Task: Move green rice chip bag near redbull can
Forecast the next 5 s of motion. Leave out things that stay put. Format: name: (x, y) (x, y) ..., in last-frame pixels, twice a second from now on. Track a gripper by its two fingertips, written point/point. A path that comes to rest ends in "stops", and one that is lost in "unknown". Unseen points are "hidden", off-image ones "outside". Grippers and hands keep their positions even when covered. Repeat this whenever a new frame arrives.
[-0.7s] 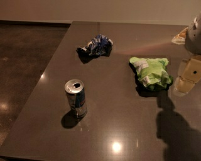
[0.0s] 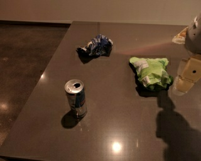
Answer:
green rice chip bag: (151, 74) (151, 74) (151, 74) (151, 74) (151, 74) (152, 72) (146, 75) (135, 80) (125, 85) (116, 88) (110, 90)
robot gripper: (178, 93)/(176, 84) (165, 91)/(165, 82) (154, 91)/(155, 81) (146, 91)/(148, 80) (144, 90)/(146, 78) (143, 86)/(145, 79) (139, 86)/(140, 81) (132, 89)/(133, 84) (124, 94)/(125, 88) (116, 98)/(117, 92) (110, 101)/(111, 95)

